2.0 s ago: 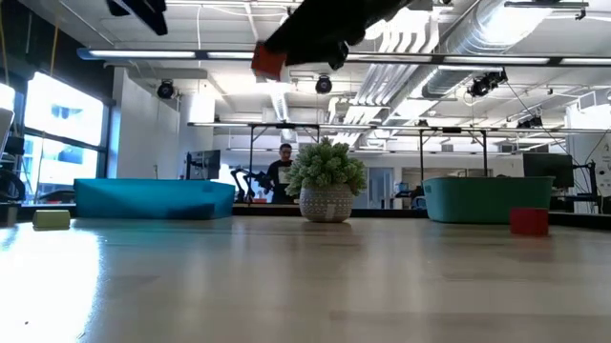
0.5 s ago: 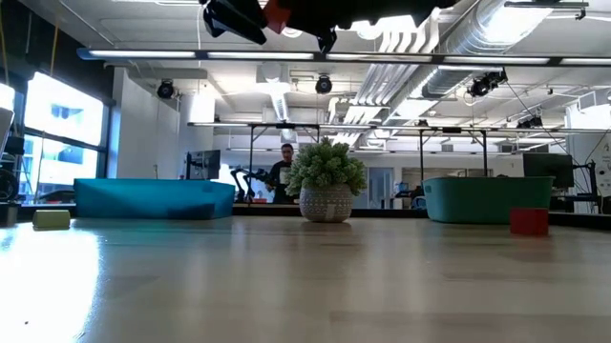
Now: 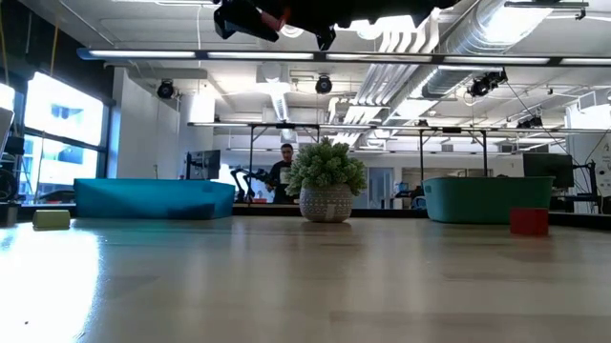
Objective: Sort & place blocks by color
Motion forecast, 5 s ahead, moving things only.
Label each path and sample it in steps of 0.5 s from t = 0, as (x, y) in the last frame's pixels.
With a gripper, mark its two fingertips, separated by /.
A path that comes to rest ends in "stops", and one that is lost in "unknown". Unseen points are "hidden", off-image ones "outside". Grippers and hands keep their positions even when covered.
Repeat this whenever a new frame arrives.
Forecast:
orange-red block: (276, 16) (277, 21) (274, 32) (225, 83) (202, 124) (194, 153) hidden hidden hidden hidden hidden
red block: (529, 221) (529, 221) (529, 221) (529, 221) (529, 221) (529, 221) (529, 221) (529, 221) (530, 221) (532, 222) (485, 177)
robot's left gripper: (277, 39)/(282, 19) (280, 40)/(283, 28) (277, 43)/(279, 36) (223, 95)/(224, 94) (196, 131)/(197, 131) (183, 165)/(185, 166) (181, 172)/(184, 173) (185, 171)/(188, 173) (210, 137)/(215, 136) (221, 120)/(228, 119) (228, 119)/(236, 115)
robot's right gripper: (279, 3)/(276, 13) (279, 8)/(277, 18) (278, 17)/(278, 32) (284, 49)/(290, 63) (311, 88)/(319, 105) (366, 132)/(383, 145) (424, 154)/(443, 156) (478, 164)/(493, 161) (518, 200)/(530, 198) (530, 221)/(540, 218) (529, 218)/(532, 218)

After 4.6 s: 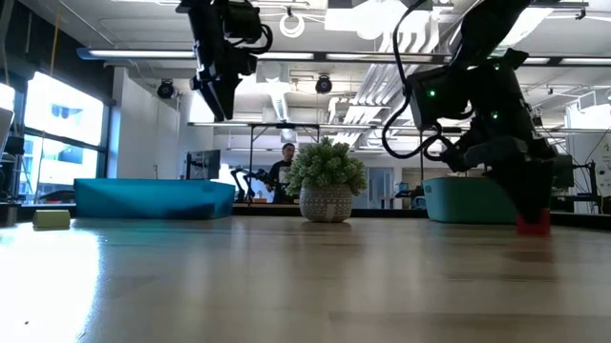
red block: (533, 222) (473, 166) (413, 109) (360, 55) (343, 34) (336, 31) (335, 31) (325, 39) (258, 49) (181, 46) hidden
robot's left gripper: (221, 120)/(229, 119) (230, 118)/(238, 113) (245, 107)/(251, 97) (288, 81)/(292, 66) (321, 54)/(327, 36) (330, 46)/(336, 27) (331, 43)/(336, 30) (328, 44)/(331, 36) (271, 67)/(271, 59) (104, 24)/(86, 5) outside
robot's right gripper: (534, 223)/(543, 219) (510, 209)/(513, 209) (402, 121)/(402, 127) (365, 54)/(362, 62) (347, 31)/(344, 40) (339, 26)/(336, 35) (339, 27)/(336, 36) (344, 24)/(339, 42) (353, 26)/(348, 51) (349, 30)/(347, 55) (341, 32)/(348, 58)

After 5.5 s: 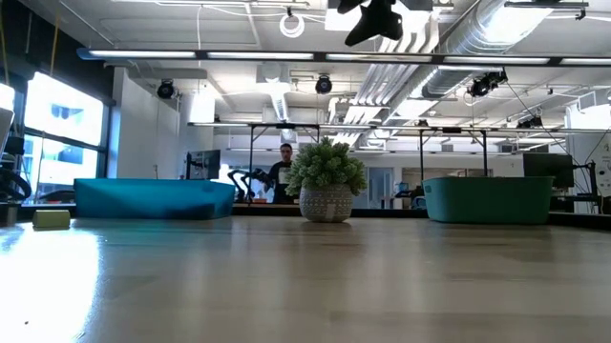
robot's left gripper: outside outside (13, 72)/outside (119, 70)/(85, 62) (144, 77)/(118, 73) (115, 119)/(83, 113) (101, 153)/(61, 147) (85, 182)/(41, 177) (77, 203)/(33, 196) (80, 218)/(37, 213) (74, 223)/(46, 221)
robot's right gripper: (342, 17)/(349, 45) (351, 10)/(357, 39) (356, 12)/(361, 40) (364, 24)/(365, 47) (361, 37)/(362, 56) (362, 56)/(363, 69) (361, 66)/(364, 78) stops

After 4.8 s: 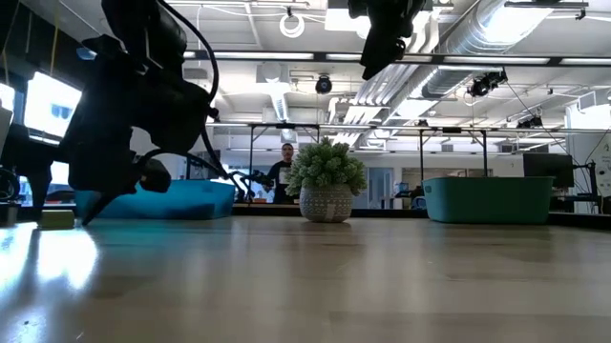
yellow block: (56, 219) (61, 219) (91, 202) (180, 149) (258, 102) (279, 88) (286, 82) (287, 82) (290, 76) (292, 57) (292, 46)
robot's left gripper: (78, 223)/(36, 218) (66, 222)/(47, 220) (97, 203)/(81, 203) (179, 152)/(169, 152) (266, 104)/(264, 104) (296, 75)/(297, 75) (293, 79)/(292, 80) (290, 82)/(290, 82) (291, 80)/(293, 80) (293, 68)/(295, 66) (292, 38)/(294, 35)
robot's right gripper: (364, 66)/(366, 79) (364, 66)/(366, 79) (357, 63)/(361, 77) (348, 59)/(361, 76) (331, 44)/(352, 66) (309, 34)/(331, 57) (289, 67)/(313, 87) (284, 66)/(308, 87) (284, 66)/(309, 87) (284, 57)/(309, 79) (275, 32)/(297, 58)

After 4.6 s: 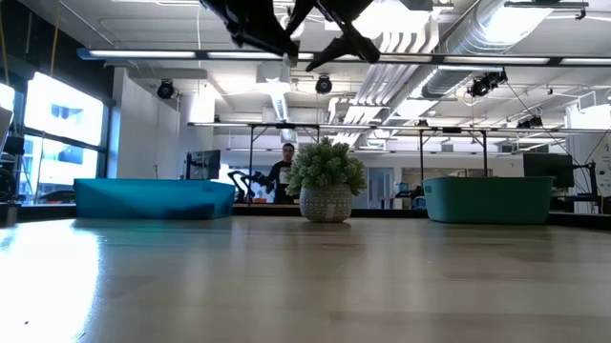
yellow block: (292, 53) (292, 44) (292, 35) (296, 38) (301, 41) (322, 59) (361, 84) (411, 115) (439, 151) hidden hidden
robot's left gripper: (293, 58)/(295, 56) (294, 34)/(296, 30) (294, 34)/(297, 30) (294, 35)/(297, 31) (293, 37)/(297, 30) (287, 38)/(292, 31) (280, 38)/(285, 35) (270, 54)/(277, 54) (258, 67)/(266, 69) (254, 76)/(262, 75) (234, 62)/(241, 53)
robot's right gripper: (283, 49)/(306, 72) (276, 32)/(296, 57) (280, 37)/(284, 43) (280, 37)/(284, 42) (285, 42)/(289, 48) (305, 64)/(310, 68) (345, 92)/(350, 94) (405, 120)/(409, 120) (431, 164)/(435, 163) (445, 182)/(455, 181) (414, 153)/(425, 155)

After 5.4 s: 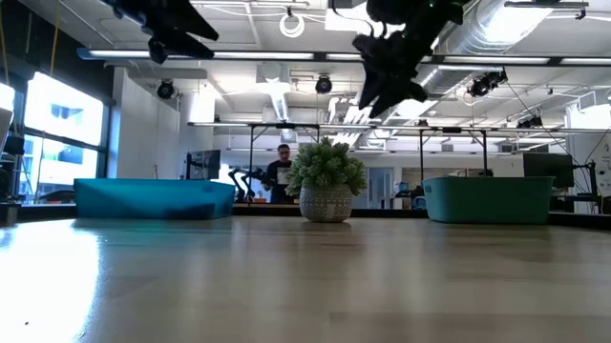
robot's left gripper: (216, 54)/(220, 39) (180, 58)/(175, 38) (169, 67)/(159, 45) (169, 104)/(161, 85) (170, 109)/(164, 94) stops
robot's right gripper: (362, 113)/(371, 119) (343, 86)/(352, 95) (341, 80)/(349, 91) (367, 65)/(372, 74) (424, 44)/(426, 56) (460, 80)/(459, 92) (467, 106)/(464, 119) (466, 115)/(463, 127) stops

